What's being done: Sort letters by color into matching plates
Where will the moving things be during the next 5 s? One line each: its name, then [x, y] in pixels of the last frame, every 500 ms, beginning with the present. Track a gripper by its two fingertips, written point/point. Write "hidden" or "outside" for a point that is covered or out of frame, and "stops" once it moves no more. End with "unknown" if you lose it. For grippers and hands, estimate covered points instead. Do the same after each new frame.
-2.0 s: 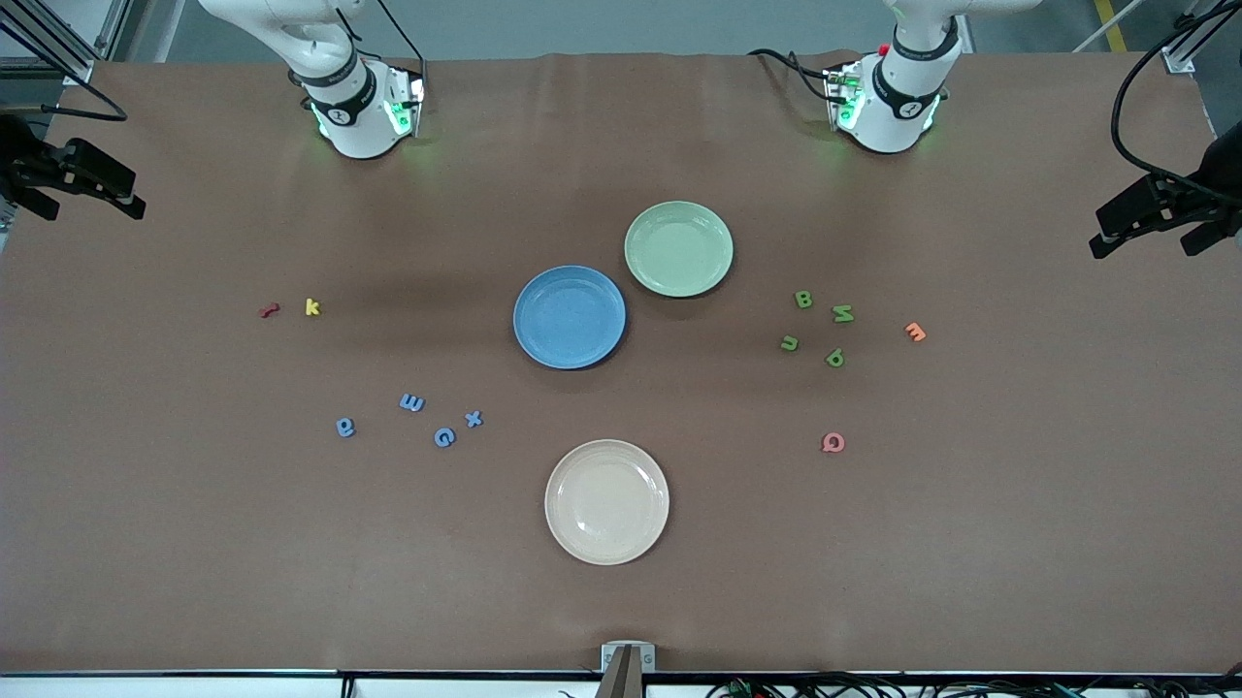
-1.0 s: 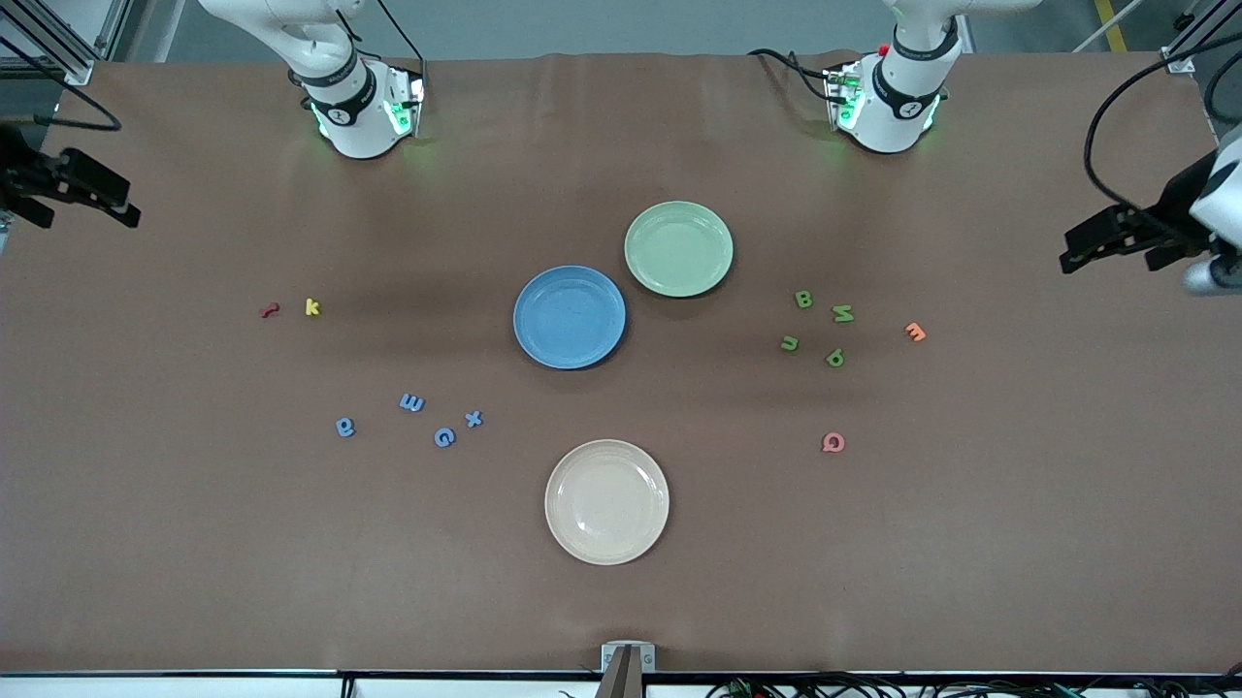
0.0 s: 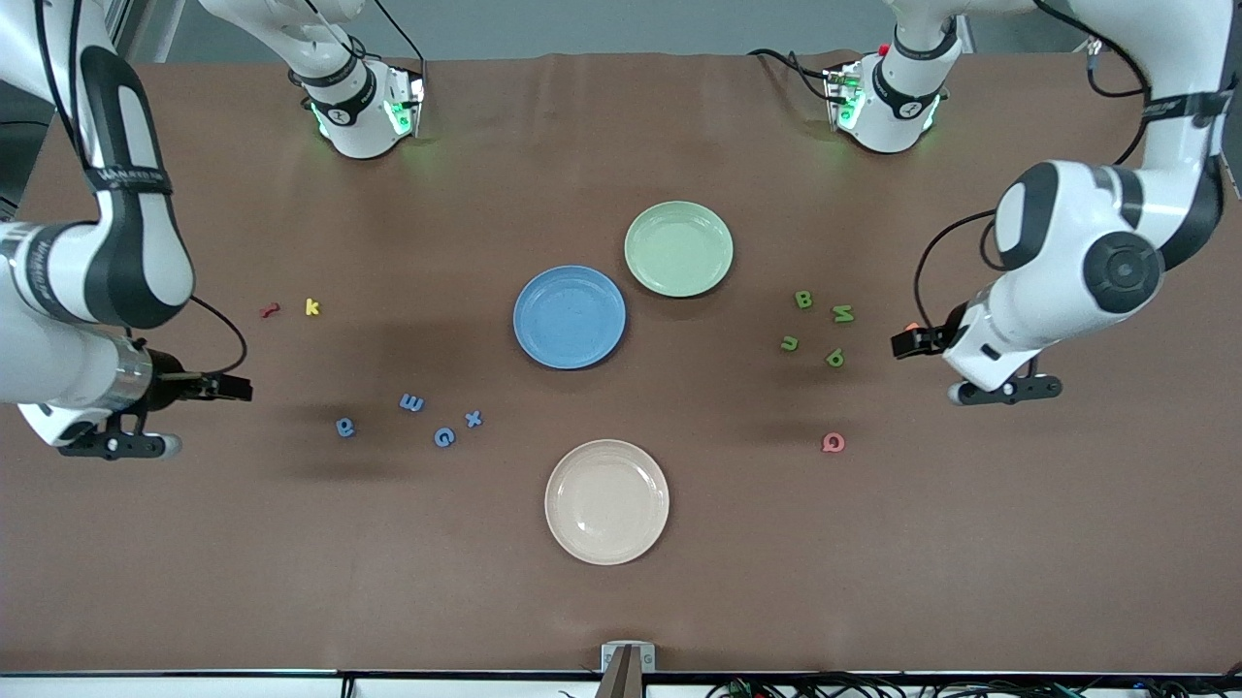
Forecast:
blue lowercase letter g: [345, 427] [345, 427] hidden [345, 427] hidden hidden hidden hidden [551, 347] stops
robot's left gripper: [898, 355]/[956, 350] [838, 374]/[890, 367] [832, 363]/[880, 356] [820, 364]/[865, 358] [823, 366]/[856, 361] [822, 366]/[854, 361] [820, 364]/[845, 360] [826, 366]/[841, 363] [825, 356]/[841, 353] [735, 308]/[751, 304] [687, 256]/[702, 252]
robot's right gripper: [190, 396]/[250, 397] [289, 426]/[327, 429] [320, 433]/[356, 435] [325, 428]/[361, 430] [332, 428]/[358, 429] [348, 419]/[361, 420] [447, 372]/[461, 377] [527, 323]/[540, 330] [503, 321]/[545, 342] [387, 386]/[435, 396] [390, 408]/[430, 413]

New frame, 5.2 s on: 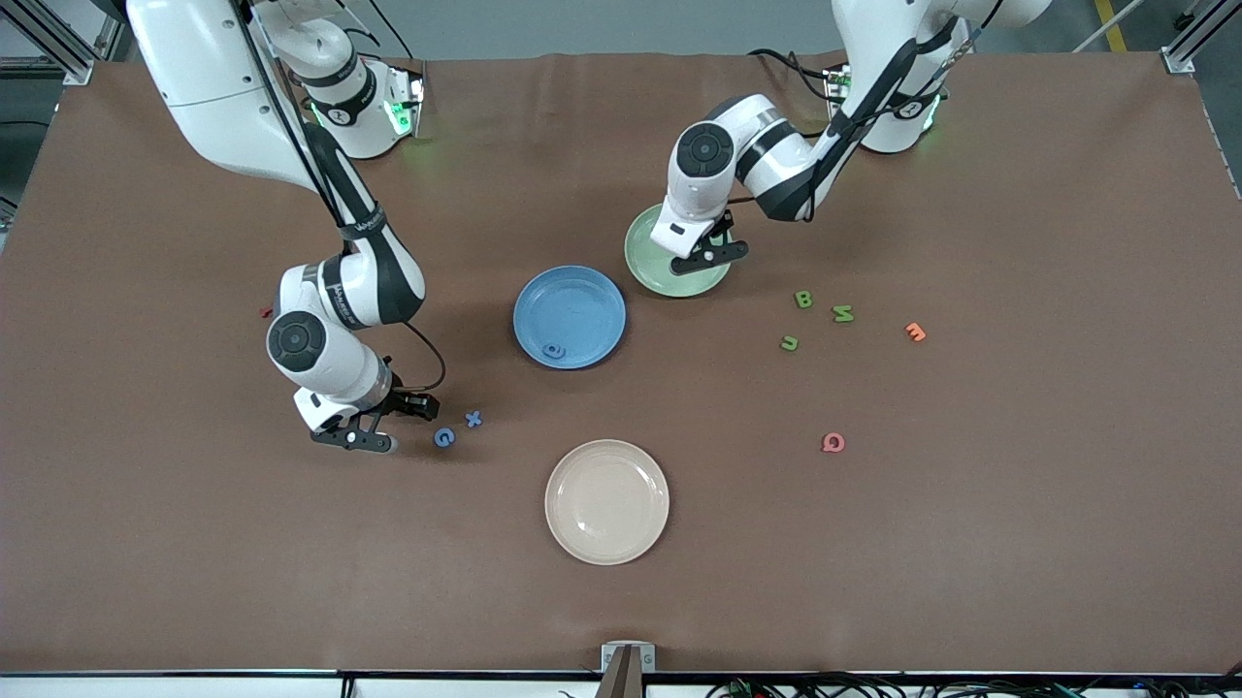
robot's left gripper: [681, 247]/[696, 244] [673, 240]/[689, 236] [659, 249]/[704, 238] [702, 292]/[751, 283] [755, 329]/[806, 324] [762, 353]/[812, 350] [766, 356]/[813, 353] [769, 344]/[809, 342] [773, 345]/[799, 344] [780, 347]/[798, 346] [785, 352]/[802, 350]
robot's right gripper: [388, 410]/[428, 416] [387, 406]/[426, 412] [394, 406]/[421, 411] [410, 392]/[430, 397] [504, 340]/[524, 349] [513, 321]/[553, 341] [433, 374]/[482, 388] [452, 397]/[492, 405] [460, 416]/[496, 422] [461, 422]/[484, 426] [472, 421]/[473, 421]

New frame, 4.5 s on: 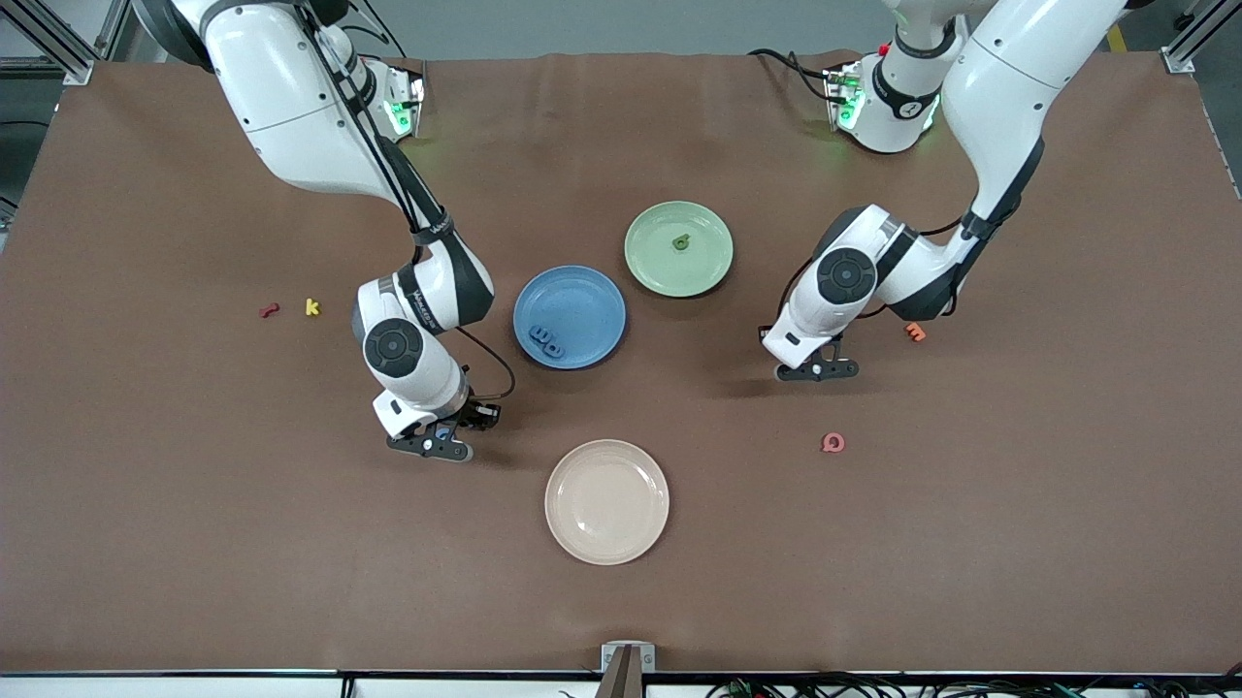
blue capital letter G: hidden hidden hidden [444, 438] hidden hidden hidden hidden hidden hidden [569, 328]
robot's left gripper: [781, 347]/[798, 346] [784, 351]/[801, 349] [743, 313]/[760, 310] [706, 267]/[722, 264] [695, 243]/[710, 240] [683, 244]/[723, 236] [710, 279]/[759, 268] [753, 308]/[801, 292] [766, 313]/[813, 299] [779, 312]/[823, 299] [783, 309]/[824, 296]
robot's right gripper: [462, 422]/[483, 426] [472, 420]/[473, 420] [472, 407]/[473, 407] [437, 422]/[460, 425] [404, 442]/[454, 447] [419, 439]/[462, 442] [431, 439]/[452, 440] [448, 412]/[467, 415] [529, 334]/[547, 340] [495, 341]/[545, 356] [468, 386]/[492, 391]

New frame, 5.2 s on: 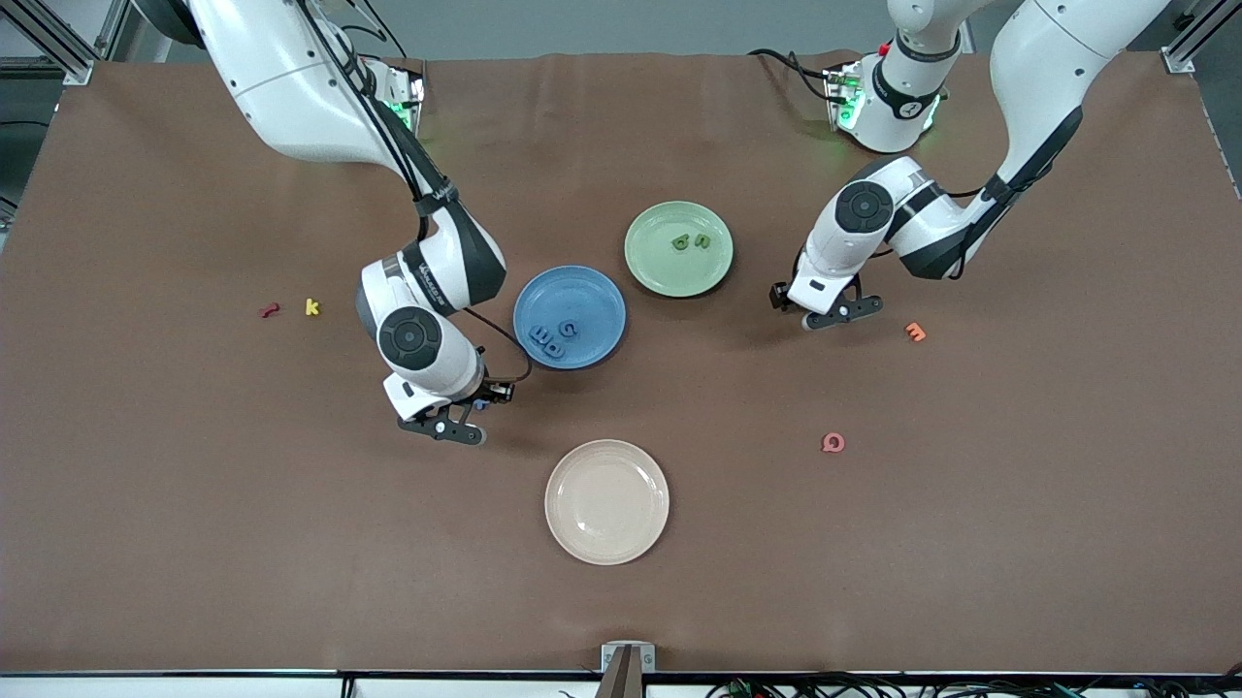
blue letter x: [481, 401] hidden hidden hidden hidden hidden hidden [557, 339] stops
robot's left gripper: [784, 307]/[822, 296] [788, 308]/[818, 300] [797, 308]/[810, 304] [795, 313]/[807, 310] [735, 293]/[748, 289] [691, 274]/[704, 270] [681, 270]/[693, 266] [674, 277]/[704, 267] [695, 306]/[741, 292] [751, 326]/[799, 315] [804, 344]/[853, 337]
robot's right gripper: [472, 393]/[495, 398] [462, 400]/[490, 406] [465, 399]/[493, 404] [472, 400]/[490, 403] [471, 394]/[488, 397] [510, 342]/[526, 348] [535, 309]/[570, 325] [445, 365]/[496, 376] [307, 379]/[366, 383] [200, 325]/[269, 332] [110, 303]/[185, 307]

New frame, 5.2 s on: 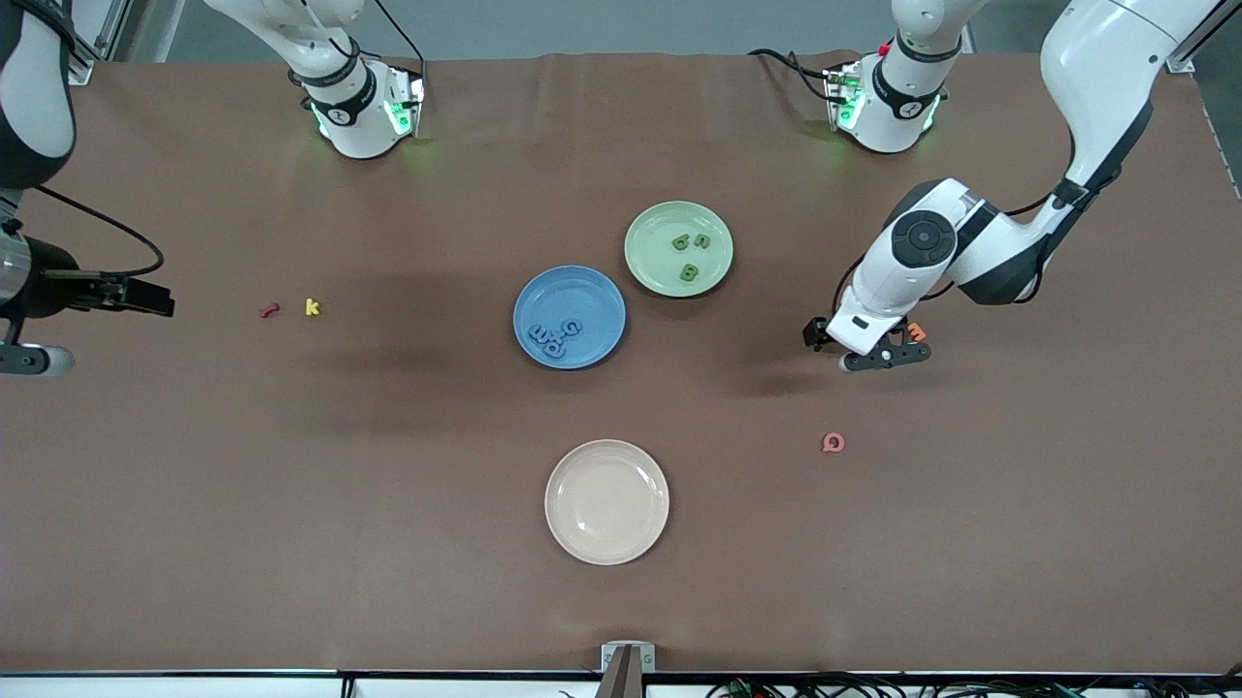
robot's left gripper: [818, 347]/[868, 340] [823, 334]/[871, 330] [824, 325]/[871, 322] [825, 323]/[864, 321] [829, 321]/[853, 319] [832, 321]/[850, 320] [814, 314]/[832, 311] [734, 275]/[752, 272] [671, 233]/[689, 231] [657, 237]/[675, 234] [643, 244]/[669, 239]
robot's right gripper: [92, 303]/[169, 308] [86, 280]/[164, 285] [92, 258]/[169, 262] [90, 238]/[169, 241] [78, 214]/[159, 217] stops

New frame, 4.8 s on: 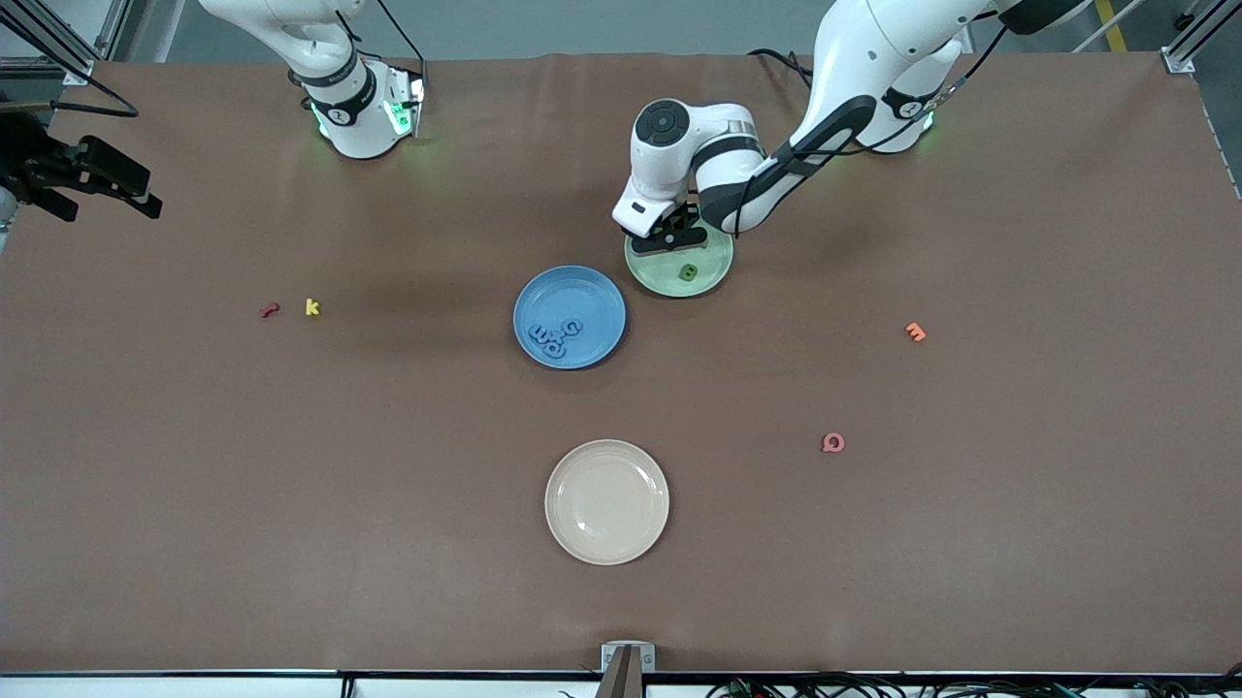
robot's left gripper: [649, 242]/[666, 239] [639, 259]/[683, 249] [645, 294]/[692, 281] [685, 319]/[736, 311] [788, 329]/[839, 328] [931, 357]/[986, 353] [1034, 346]/[1099, 340] [1122, 304]/[1197, 300] [1131, 291]/[1210, 287] stops
robot's right gripper: [79, 214]/[157, 211] [68, 214]/[149, 213] [71, 214]/[151, 216] [69, 216]/[150, 216] [67, 217]/[148, 216] [62, 218]/[143, 217] stops

